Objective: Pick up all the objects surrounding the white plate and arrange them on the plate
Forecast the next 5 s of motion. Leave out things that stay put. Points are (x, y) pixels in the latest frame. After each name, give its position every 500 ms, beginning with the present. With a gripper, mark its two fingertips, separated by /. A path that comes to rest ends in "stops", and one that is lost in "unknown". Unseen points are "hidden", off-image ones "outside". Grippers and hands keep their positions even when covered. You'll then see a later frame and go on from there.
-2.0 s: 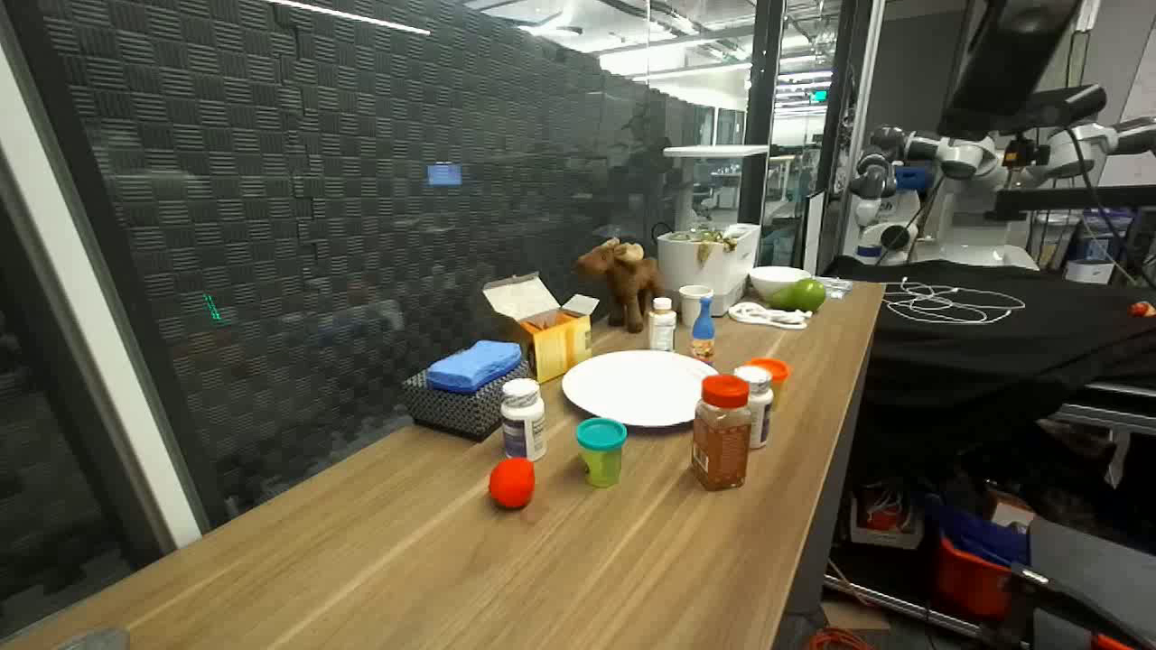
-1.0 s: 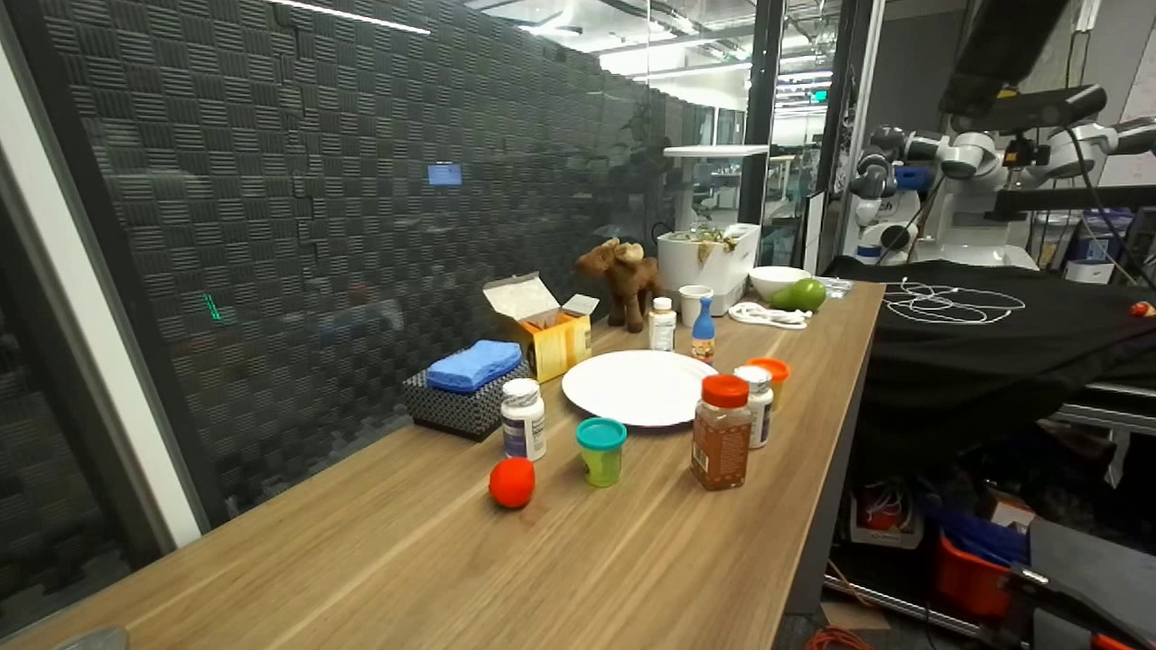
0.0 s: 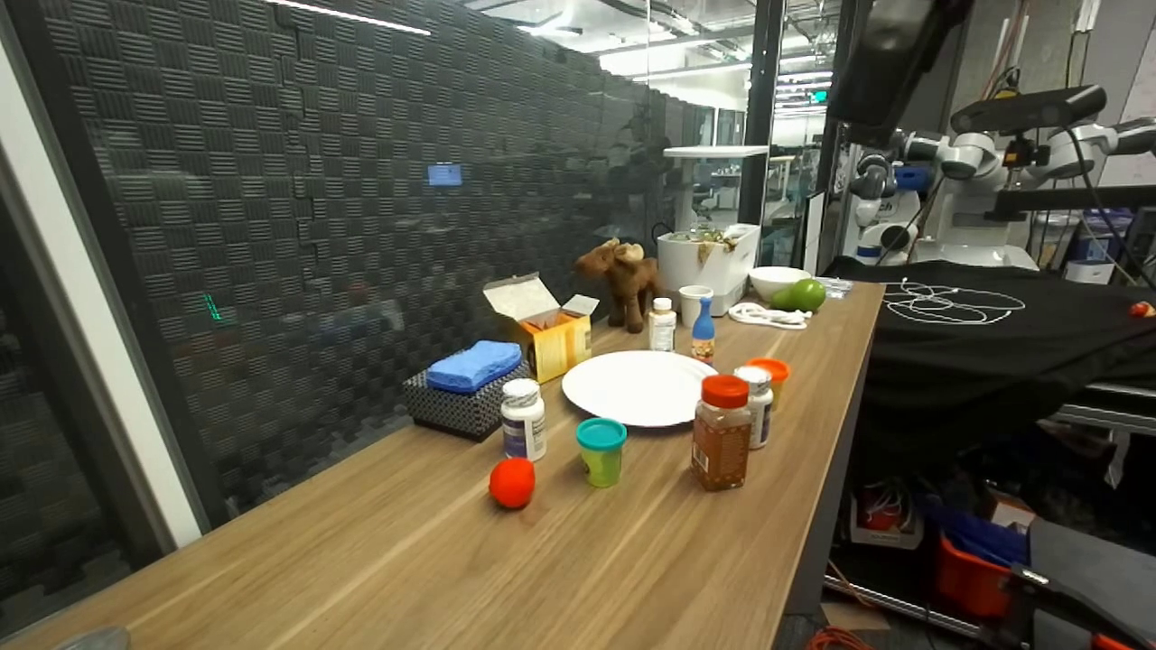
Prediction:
white pill bottle with purple label: (524, 419) (524, 419) (524, 419) (524, 419) (524, 419) (524, 419) (514, 407) (527, 359) (578, 351) (616, 353) (617, 348)
gripper: (863, 140)/(855, 121) (668, 206)/(612, 214) (589, 266)/(531, 289) (552, 320)/(493, 346) (546, 371)/(488, 400) (546, 390)/(499, 414) (531, 387)/(503, 401) (547, 334)/(515, 342) (602, 332)/(570, 338) (637, 336)/(607, 341) (636, 333)/(607, 337)

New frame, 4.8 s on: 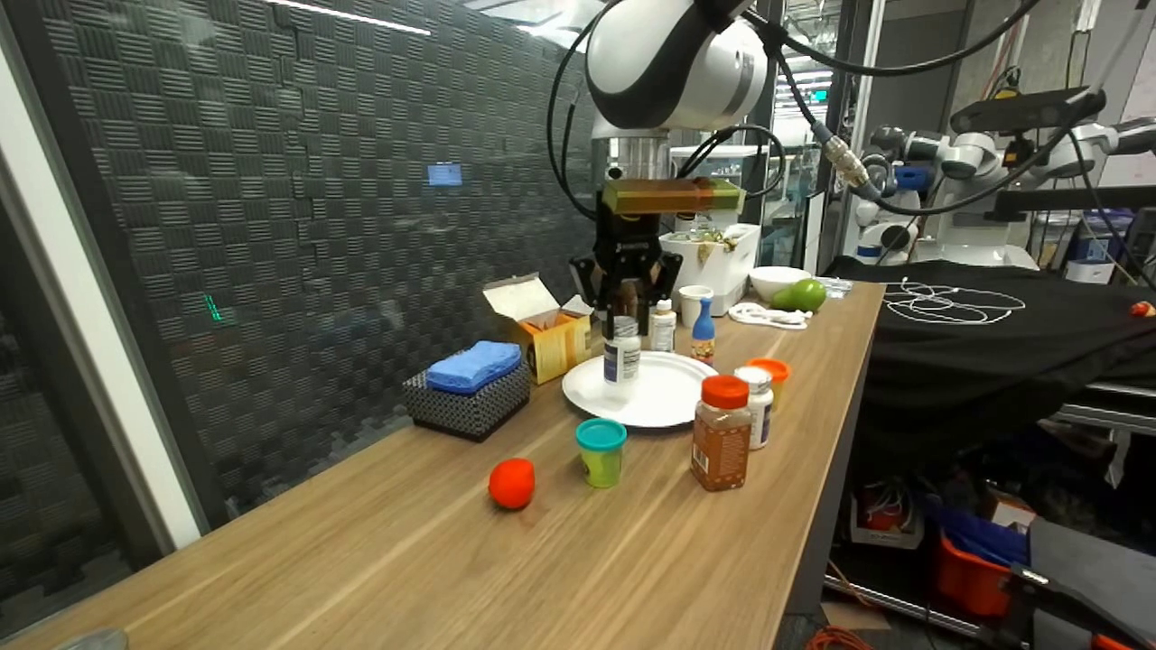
gripper: (641, 334)/(611, 337) (629, 333)/(598, 337) (632, 324)/(570, 330) (656, 252)/(594, 252) (675, 246)/(615, 245) (684, 269)/(629, 276) (670, 298)/(620, 306) (679, 294)/(629, 303) (680, 301)/(637, 309) (671, 312)/(655, 315) (675, 306)/(659, 309)

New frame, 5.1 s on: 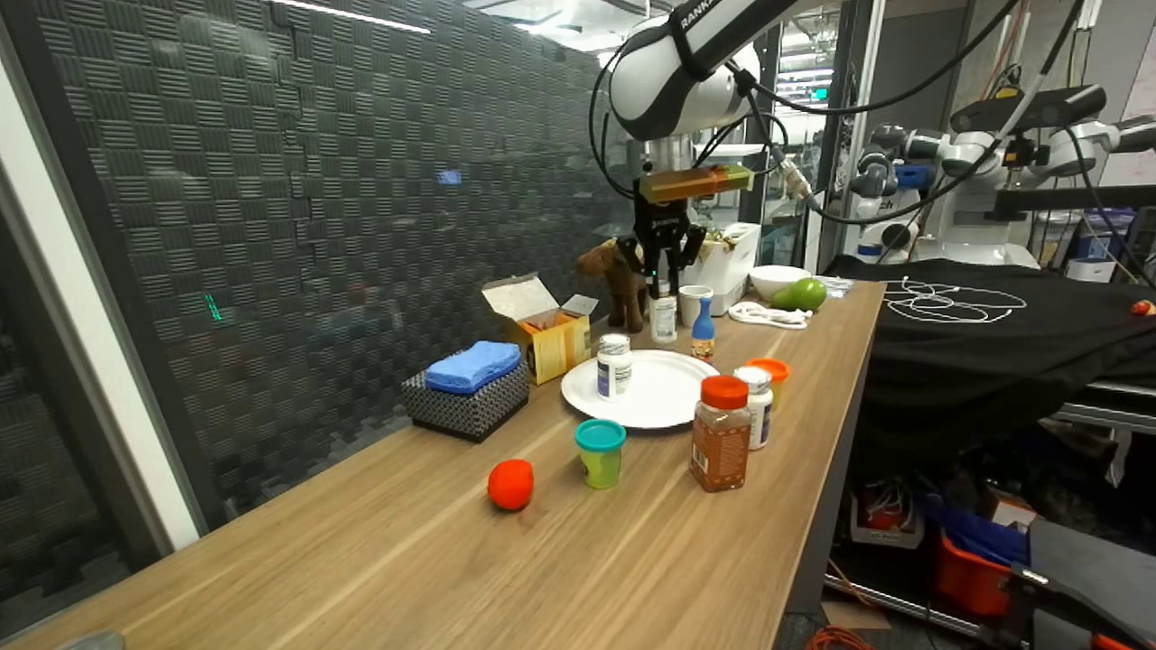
slim white pill bottle: (663, 312) (646, 291) (630, 320) (627, 333) (626, 342) stops
gripper: (674, 295)/(658, 299) (658, 268)/(641, 271) (644, 299)/(627, 303) (641, 315)/(624, 319) (637, 321)/(618, 326) (665, 306)/(618, 318) (688, 299)/(633, 302) (711, 259)/(655, 256) (726, 284)/(671, 290) (721, 315)/(666, 325) (727, 318)/(671, 328)

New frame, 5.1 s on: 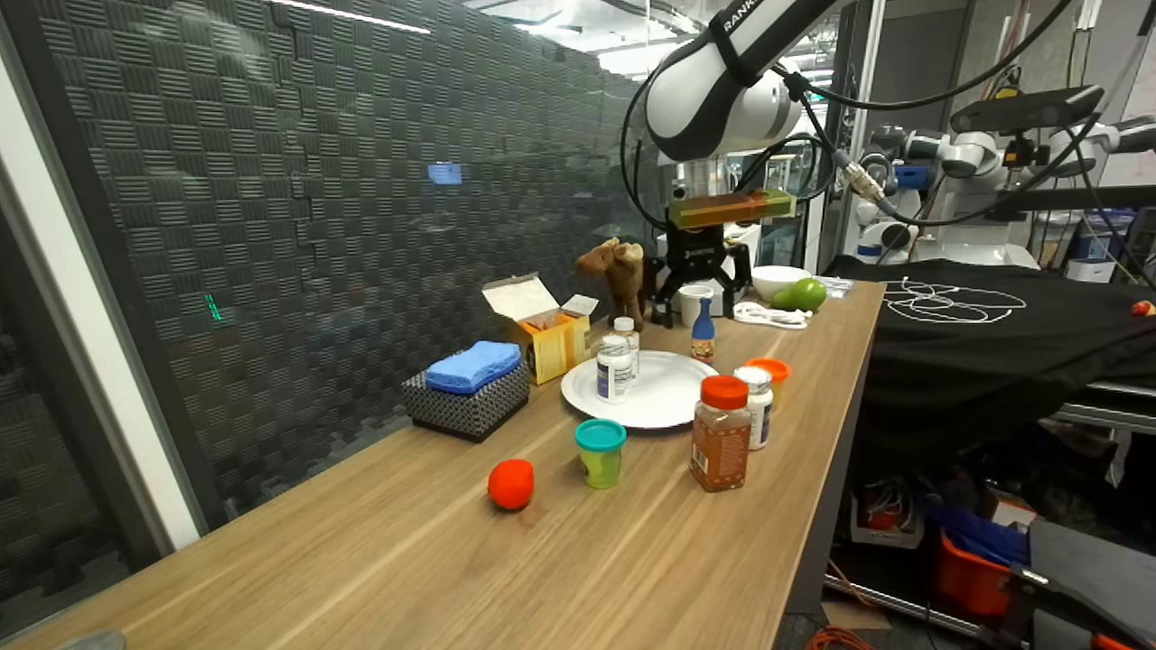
blue toy sauce bottle: (703, 330) (703, 330) (709, 334) (691, 300) (670, 303) (649, 317) (648, 338) stops
gripper: (728, 318)/(672, 328) (723, 319)/(691, 326) (716, 312)/(705, 315) (701, 283)/(689, 285) (669, 275)/(657, 276) (656, 297)/(644, 298) (657, 316)/(644, 318) (663, 328)/(651, 329) (667, 324)/(655, 326) (667, 324)/(650, 326) (683, 316)/(634, 320)

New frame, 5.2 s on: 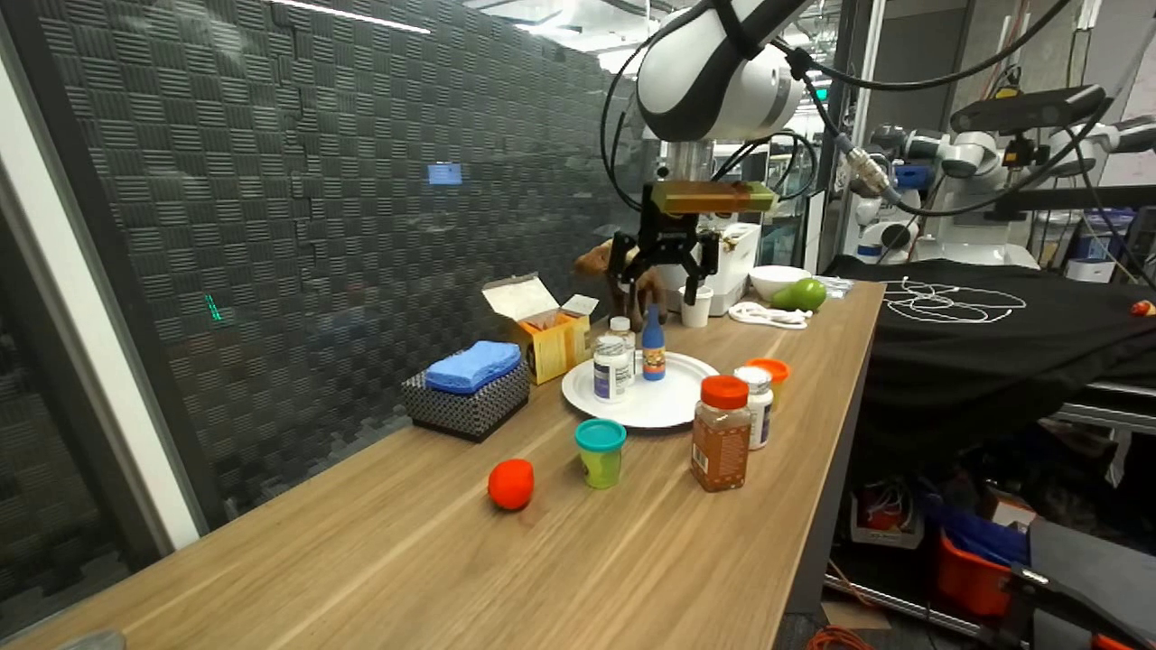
yellow play-doh tub with orange lid: (766, 383) (766, 383) (766, 383) (766, 383) (766, 383) (766, 382) (762, 364) (758, 346) (749, 328) (704, 312) (682, 315)
gripper: (688, 305)/(633, 309) (717, 287)/(655, 293) (756, 337)/(689, 341) (778, 355)/(709, 355) (798, 370)/(727, 372) (803, 378)/(732, 378) (788, 376)/(719, 373) (770, 380)/(731, 378) (770, 319)/(733, 320) (714, 292)/(683, 297) (688, 309)/(662, 315)

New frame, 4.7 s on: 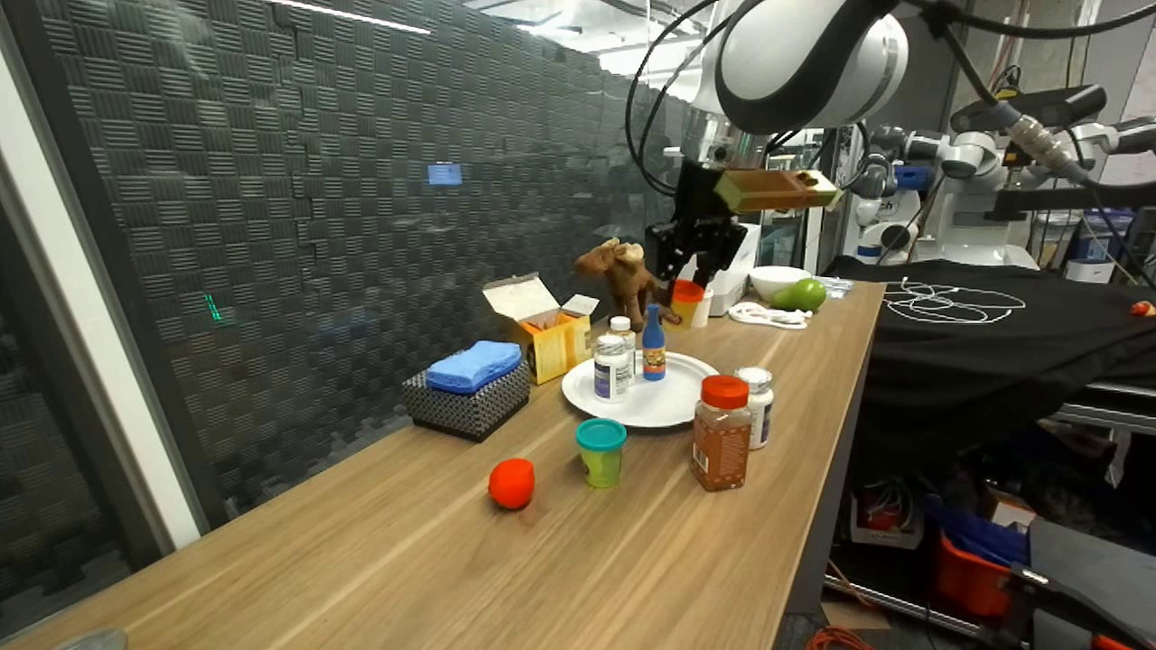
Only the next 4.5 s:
yellow play-doh tub with orange lid: (683, 305) (681, 325) (681, 346) (684, 358) (677, 361) stops
gripper: (694, 298)/(665, 304) (689, 318)/(665, 325) (692, 338)/(668, 348) (694, 348)/(671, 359) (686, 350)/(664, 361) (693, 345)/(658, 362) (714, 322)/(670, 340) (744, 315)/(686, 329) (769, 340)/(697, 355) (792, 365)/(715, 377)

